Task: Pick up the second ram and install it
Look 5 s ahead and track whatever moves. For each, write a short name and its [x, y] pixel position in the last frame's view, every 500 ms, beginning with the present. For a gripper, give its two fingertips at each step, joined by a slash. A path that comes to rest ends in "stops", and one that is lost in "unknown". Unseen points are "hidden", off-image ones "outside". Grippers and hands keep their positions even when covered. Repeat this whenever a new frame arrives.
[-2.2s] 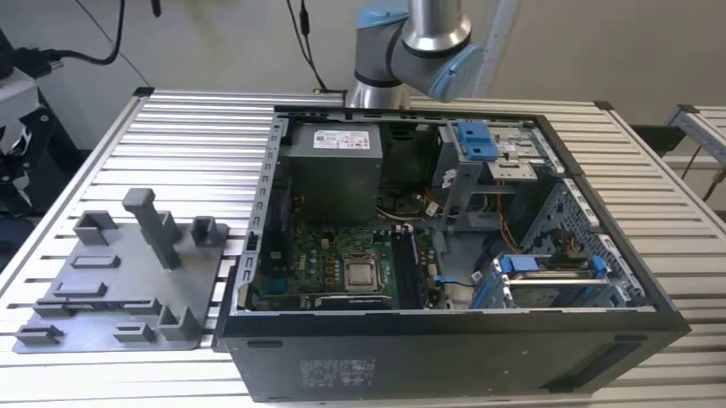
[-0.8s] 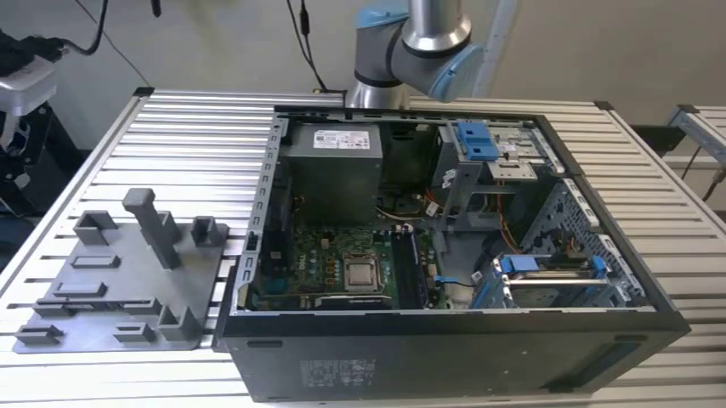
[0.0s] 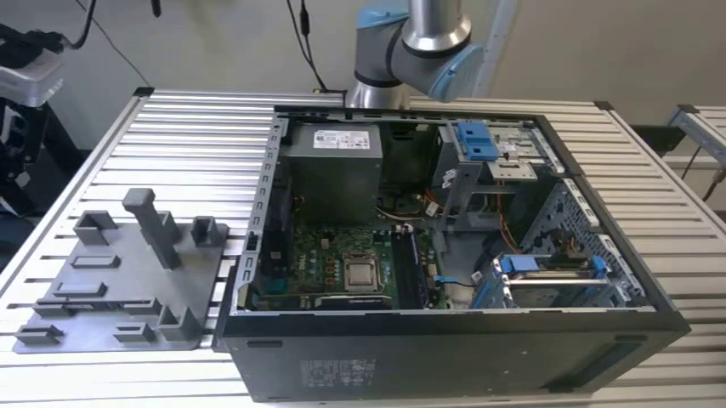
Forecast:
gripper: [23, 214]/[23, 214] [24, 214]/[23, 215] [24, 215]/[24, 215] [25, 216]/[25, 216] [26, 217]/[26, 217] [27, 218]/[27, 218] [28, 219]/[28, 219] [27, 219]/[26, 220] [26, 220]/[26, 221] [27, 219]/[25, 224] [31, 209]/[18, 235]

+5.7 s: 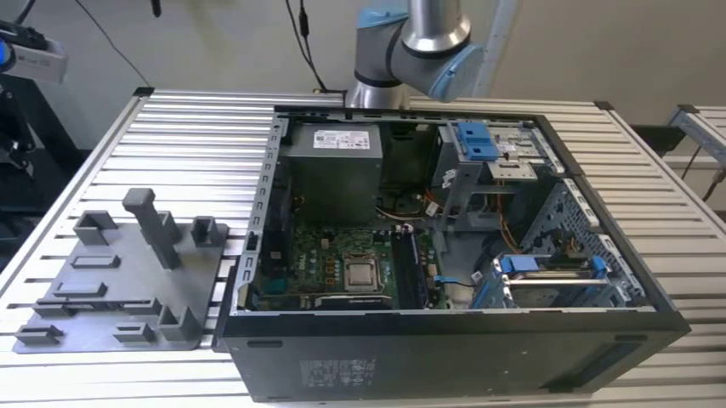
gripper: [32, 204]/[13, 241] [33, 204]/[14, 242] [34, 203]/[17, 241] [34, 206]/[18, 244] [38, 209]/[23, 247] [43, 214]/[27, 251] [46, 217]/[31, 254] [50, 221]/[34, 257] [53, 224]/[38, 260] [56, 227]/[42, 263] [59, 229]/[45, 265]

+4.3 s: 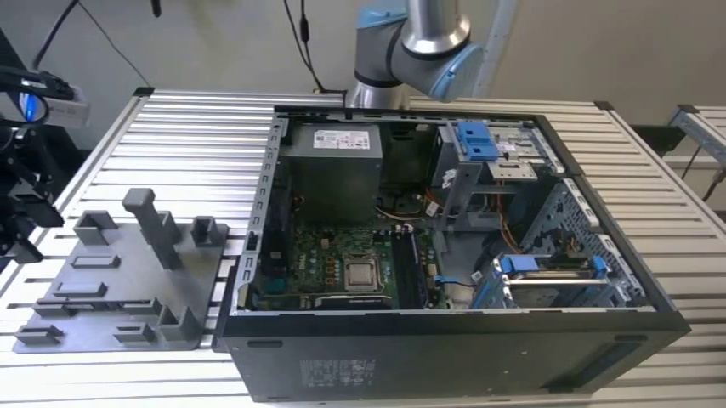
gripper: [55, 225]/[40, 262] [58, 229]/[44, 265] [59, 230]/[45, 266] [62, 232]/[48, 268] [66, 236]/[53, 271] [71, 240]/[58, 275] [76, 244]/[64, 279] [80, 248]/[68, 282] [84, 251]/[73, 286] [88, 255]/[78, 289] [93, 259]/[82, 292]

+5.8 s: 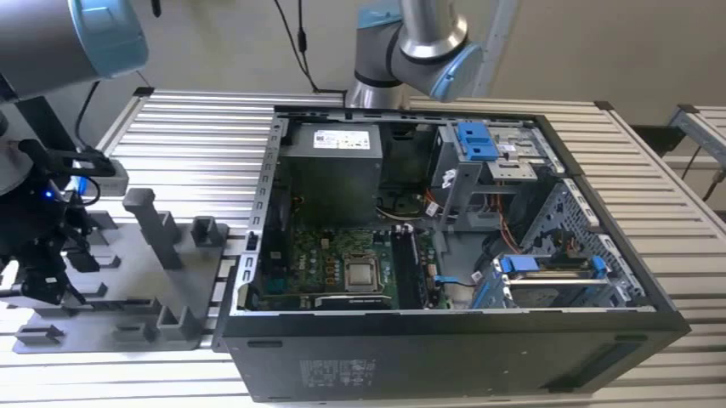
gripper: [99, 264]/[89, 297] [102, 268]/[93, 300] [104, 271]/[95, 304] [107, 275]/[99, 307] [109, 277]/[101, 309] [111, 279]/[103, 311] [112, 279]/[104, 311] [112, 280]/[104, 311] [112, 280]/[104, 312] [112, 281]/[104, 312] [111, 287]/[106, 306]

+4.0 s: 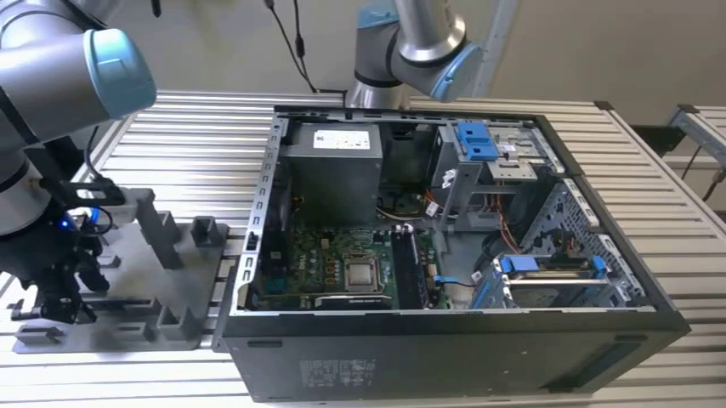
gripper: [112, 280]/[104, 312] [112, 281]/[104, 312] [111, 287]/[106, 306] [109, 294]/[108, 299] [109, 295]/[108, 298] [109, 295]/[108, 298] [109, 295]/[108, 298] [109, 295]/[108, 298] [106, 292]/[105, 295] [103, 290]/[102, 293] [100, 287]/[99, 290]

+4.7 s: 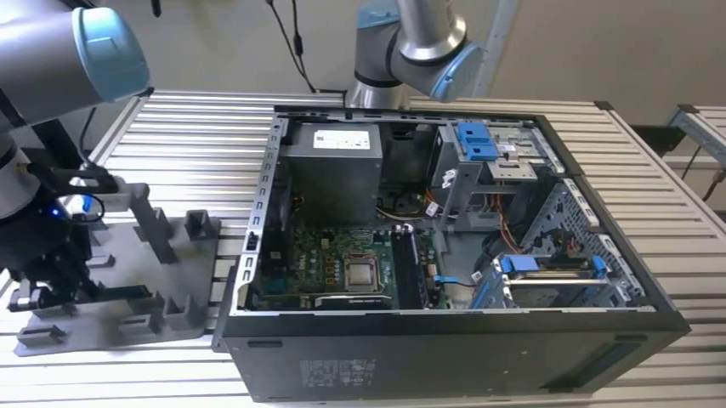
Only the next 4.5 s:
RAM stick: [91, 296] [88, 292] [85, 289] [83, 285] [80, 282] [78, 279] [76, 276] [73, 272] [70, 268] [66, 263]
gripper: [102, 289]/[101, 292] [99, 286]/[98, 289] [95, 283]/[94, 286] [91, 280]/[90, 283] [87, 277]/[86, 280] [87, 276]/[86, 280] [82, 273]/[81, 276] [77, 269]/[76, 272] [73, 265]/[71, 268] [71, 260]/[70, 263]

